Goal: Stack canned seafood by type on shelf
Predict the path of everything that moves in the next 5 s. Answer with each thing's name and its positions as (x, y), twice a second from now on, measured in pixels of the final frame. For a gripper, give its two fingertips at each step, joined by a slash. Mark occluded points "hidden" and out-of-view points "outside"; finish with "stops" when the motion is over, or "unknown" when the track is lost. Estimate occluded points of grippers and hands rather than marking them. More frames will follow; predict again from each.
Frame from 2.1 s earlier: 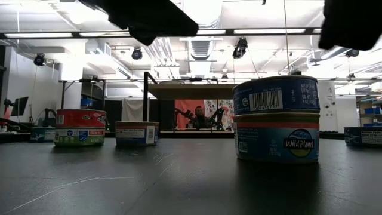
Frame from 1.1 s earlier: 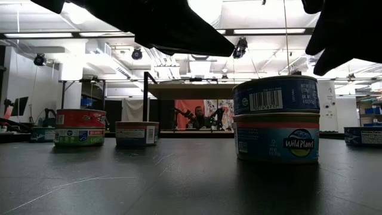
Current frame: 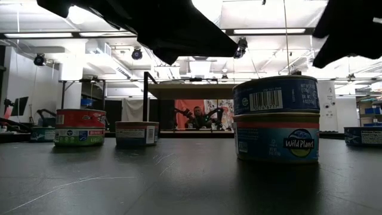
dark blue seafood can: (276, 96) (276, 96) (276, 97) (275, 99) (275, 97) (275, 96) (275, 94) (275, 94) (278, 95) (282, 96) (286, 94)
left gripper: (237, 46)/(234, 54) (244, 53)/(241, 61) (268, 70)/(264, 78) (274, 74)/(270, 81) (259, 80)/(255, 86) (255, 81)/(251, 88) (254, 82)/(250, 88) (254, 82)/(249, 88) (256, 82)/(251, 89) (259, 83)/(254, 90) (263, 82)/(258, 89)
right gripper: (315, 36)/(315, 66) (311, 56)/(322, 84) (312, 75)/(322, 98) (316, 71)/(323, 94) (309, 59)/(317, 85) (301, 62)/(313, 89) (294, 64)/(313, 87) (292, 67)/(311, 90) (294, 70)/(313, 102) (295, 72)/(316, 111) (293, 73)/(313, 106)

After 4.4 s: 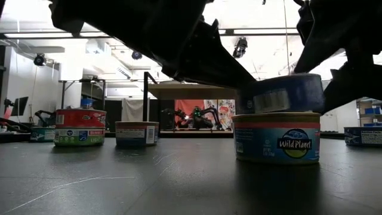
dark blue seafood can: (281, 96) (285, 95) (290, 93) (293, 92) (294, 91) (292, 92) (293, 84) (269, 58) (236, 42) (222, 28) (214, 15)
left gripper: (258, 83)/(253, 90) (262, 82)/(258, 89) (267, 81)/(262, 89) (270, 81)/(265, 89) (269, 82)/(264, 90) (269, 82)/(264, 89) (259, 57)/(254, 65) (197, 22)/(194, 25) (162, 0)/(161, 0) (181, 0)/(180, 11) (196, 0)/(195, 20)
right gripper: (296, 72)/(316, 112) (293, 73)/(313, 107) (291, 74)/(310, 102) (290, 72)/(309, 96) (296, 65)/(315, 91) (292, 72)/(311, 96) (292, 64)/(308, 86) (272, 41)/(284, 59) (241, 29)/(252, 45) (228, 15)/(236, 33) (220, 1)/(226, 20)

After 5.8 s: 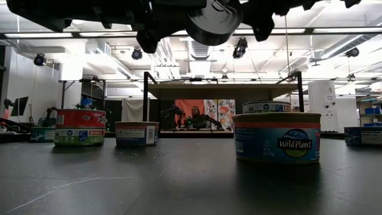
dark blue seafood can: (213, 20) (198, 17) (197, 6) (198, 0) (199, 0) (202, 0) (211, 0) (227, 5) (233, 33) (235, 55) (234, 68)
left gripper: (205, 2)/(200, 21) (193, 3)/(191, 21) (193, 1)/(190, 9) (193, 0)/(191, 1) (193, 0)/(192, 0) (190, 0)/(190, 1) (182, 0)/(185, 1) (170, 0)/(173, 0) (171, 0)/(174, 0) stops
right gripper: (224, 0)/(228, 19) (244, 0)/(245, 0) (257, 0)/(258, 0) (242, 0)/(240, 1) (207, 0)/(203, 2) (211, 0)/(209, 0) (218, 0)/(219, 0) (231, 6)/(233, 4) (235, 33)/(238, 24) (236, 56)/(238, 44) (235, 71)/(236, 58)

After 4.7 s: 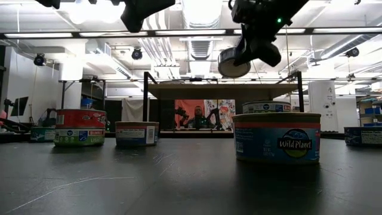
dark blue seafood can: (234, 63) (233, 72) (233, 72) (233, 72) (234, 73) (233, 74) (233, 79) stops
right gripper: (235, 64)/(237, 52) (235, 75)/(235, 62) (235, 75)/(235, 62) (235, 77)/(235, 59) (235, 80)/(235, 56) (234, 78)/(235, 54) (238, 64)/(238, 43) (257, 0)/(254, 0) (254, 0)/(251, 0) (251, 0)/(248, 0) (248, 0)/(246, 0)

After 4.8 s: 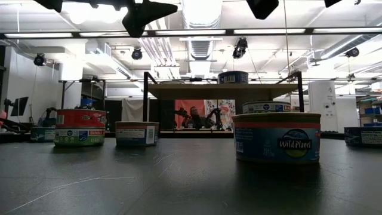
left gripper: (174, 0)/(177, 8) (174, 0)/(177, 8) (174, 0)/(177, 8) (174, 0)/(177, 8) (174, 0)/(177, 8) (175, 0)/(178, 8) (178, 0)/(179, 6) (181, 0)/(181, 5) (182, 9)/(181, 14) (181, 29)/(180, 35) (175, 23)/(174, 29)
right gripper: (248, 0)/(246, 0) (248, 0)/(246, 0) (248, 6)/(247, 0) (255, 15)/(252, 2) (262, 23)/(258, 5) (268, 31)/(262, 9) (272, 38)/(264, 17) (276, 45)/(266, 24) (281, 53)/(269, 34) (288, 59)/(275, 46) (309, 61)/(296, 50)

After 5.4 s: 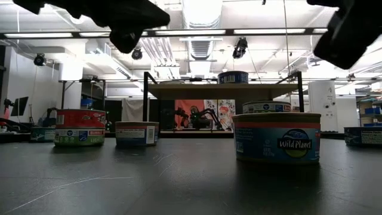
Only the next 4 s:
left gripper: (169, 16)/(168, 23) (183, 19)/(182, 27) (202, 29)/(200, 37) (208, 34)/(207, 43) (208, 38)/(207, 47) (211, 46)/(209, 55) (225, 69)/(222, 78) (239, 92)/(236, 100) (246, 106)/(242, 114)
right gripper: (329, 61)/(315, 53) (360, 82)/(347, 71) (368, 93)/(359, 75) (356, 92)/(351, 71) (341, 89)/(336, 67) (327, 86)/(324, 68) (320, 89)/(319, 85) (312, 91)/(315, 103) (302, 88)/(308, 113)

